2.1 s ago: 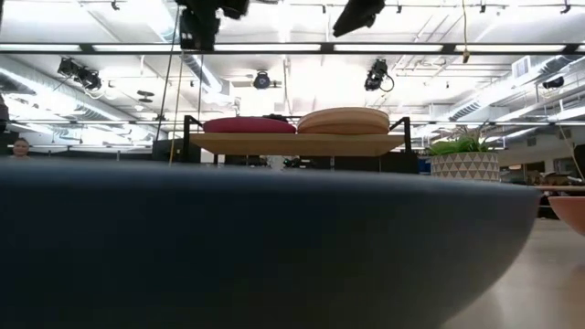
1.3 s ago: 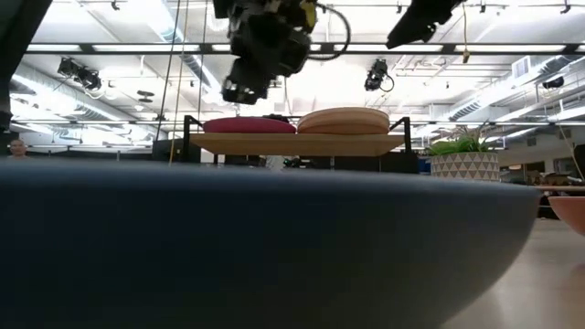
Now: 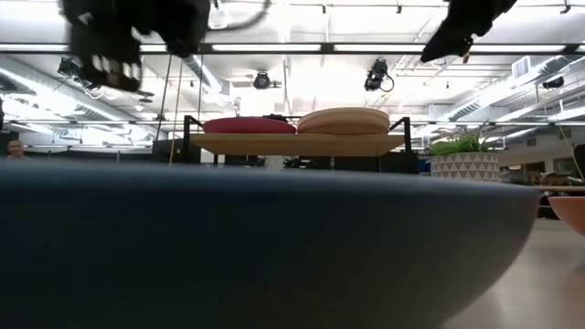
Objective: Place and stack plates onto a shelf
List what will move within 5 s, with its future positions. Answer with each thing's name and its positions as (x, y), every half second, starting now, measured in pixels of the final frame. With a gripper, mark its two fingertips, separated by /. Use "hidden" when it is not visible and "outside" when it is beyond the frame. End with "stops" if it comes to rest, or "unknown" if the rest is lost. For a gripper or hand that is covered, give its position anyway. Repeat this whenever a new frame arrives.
blue-gray plate: (239, 245) (239, 245) (239, 245) (239, 245) (239, 168) (244, 84) (249, 0) (273, 9) (269, 58) (253, 87) (239, 103)
robot's left gripper: (82, 60)/(80, 27) (166, 76)/(183, 49) (154, 185)/(169, 169) (155, 213)/(168, 204) (175, 190)/(176, 189) (220, 50)/(221, 48) (237, 11)/(237, 10) (250, 28)/(251, 27) (229, 72)/(230, 71) (218, 94)/(219, 94) (201, 103)/(202, 102)
robot's right gripper: (423, 53)/(421, 61) (384, 50)/(387, 55) (381, 53)/(384, 57) (382, 55)/(385, 59) (381, 55)/(384, 59) (384, 49)/(386, 53) (384, 44)/(387, 48) (389, 45)/(392, 48) (389, 45)/(392, 48) (392, 49)/(395, 53) (392, 49)/(395, 53)

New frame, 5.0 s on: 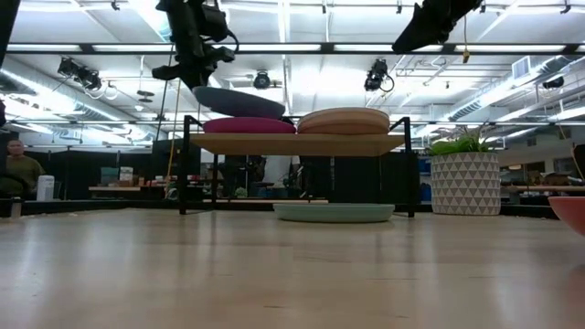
blue-gray plate: (239, 103) (241, 111) (236, 116) (239, 118) (242, 119) (246, 120) (250, 121) stops
robot's left gripper: (201, 103)/(202, 102) (201, 112)/(202, 111) (200, 117)/(201, 117) (202, 119)/(203, 118) (200, 119)/(208, 117) (202, 119)/(210, 117) (230, 62)/(232, 56) (199, 76)/(196, 64) (23, 112)/(14, 95) outside outside

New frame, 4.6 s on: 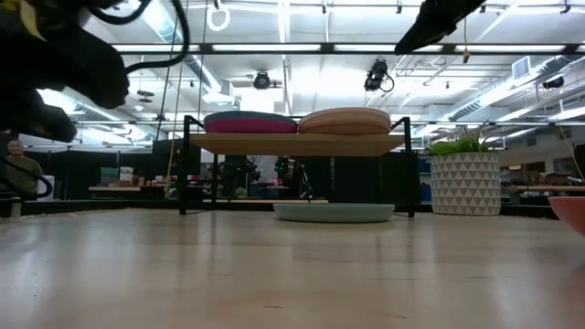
dark green plate: hidden hidden hidden (11, 216) (50, 217) (77, 218) (77, 218) (105, 190) (176, 120) (247, 50) (272, 20)
robot's left gripper: outside outside outside outside (60, 207)/(67, 209) (100, 175)/(108, 172) (119, 176)/(126, 168) (99, 202)/(101, 198) (104, 187)/(104, 187) (193, 93)/(193, 93) (241, 49)/(241, 49)
robot's right gripper: (395, 50)/(394, 53) (391, 49)/(390, 53) (386, 49)/(385, 52) (384, 46)/(383, 50) (383, 43)/(383, 46) (385, 42)/(384, 45) (386, 44)/(385, 48) (386, 44)/(385, 47) (384, 43)/(384, 46) (384, 42)/(383, 45) (380, 47)/(380, 50)

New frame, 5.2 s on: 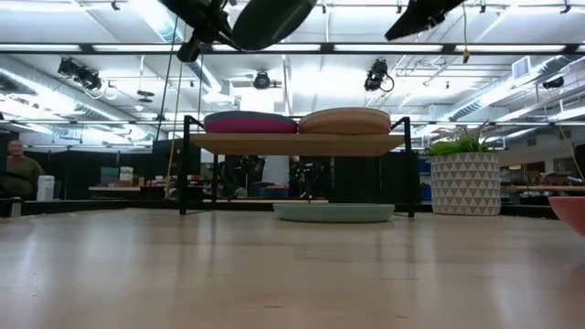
dark green plate: (274, 16) (265, 63) (259, 89) (255, 106) (253, 111) (250, 116) stops
robot's left gripper: (241, 48)/(241, 48) (228, 80)/(228, 80) (219, 110)/(219, 110) (217, 115)/(218, 115) (216, 116)/(222, 113) (225, 108)/(231, 104) (262, 50)/(267, 44) (273, 38)/(277, 31) (255, 73)/(257, 62) (232, 107)/(233, 95) (225, 118)/(227, 104)
robot's right gripper: (385, 38)/(386, 39) (391, 36)/(393, 38) (394, 41)/(396, 43) (394, 41)/(396, 43) (394, 41)/(395, 43) (393, 40)/(395, 42) (387, 36)/(385, 42) (373, 57)/(371, 65) (360, 114)/(362, 120) (367, 140)/(366, 143) (348, 171)/(342, 171)

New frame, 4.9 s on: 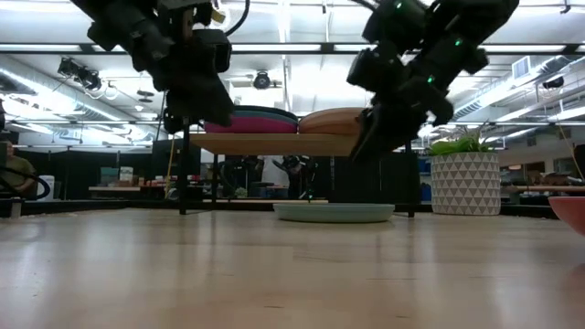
pale green plate: (334, 212) (334, 212) (338, 202) (342, 193) (328, 95) (314, 16) (346, 75) (346, 106) (345, 111) stops
robot's left gripper: (229, 123)/(231, 111) (202, 107)/(203, 91) (198, 96)/(198, 79) (234, 28)/(233, 9) outside outside outside outside outside (233, 16)/(234, 3) (233, 14)/(233, 1)
robot's right gripper: (356, 165)/(350, 165) (349, 210)/(340, 206) (350, 224)/(344, 221) (356, 185)/(355, 185) (349, 71)/(348, 72) outside (349, 55)/(348, 55) (346, 101)/(346, 102) (344, 64)/(342, 68) (376, 81)/(372, 85) (369, 102)/(366, 104)

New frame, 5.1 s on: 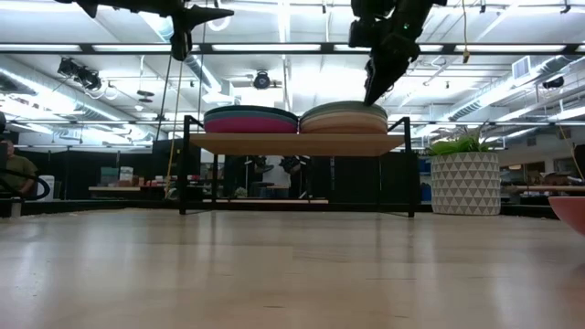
coral red plate: (578, 214) (578, 214) (578, 214) (578, 214) (578, 214) (578, 214) (578, 214) hidden (516, 78) (440, 74) (326, 68)
robot's left gripper: (233, 14)/(233, 0) (234, 4)/outside outside (233, 24)/(234, 13) (230, 33)/(232, 21) (229, 34)/(229, 22) (224, 39)/(225, 27) (224, 38)/(225, 26) (234, 6)/outside (236, 36)/(241, 18) (256, 43)/(269, 14)
robot's right gripper: (368, 104)/(366, 105) (360, 101)/(359, 101) (355, 81)/(356, 82) (403, 23)/(398, 31) (525, 90)/(508, 111) outside/(559, 168) outside outside (562, 162)/(561, 163) (397, 86)/(397, 86) (340, 71)/(340, 72)

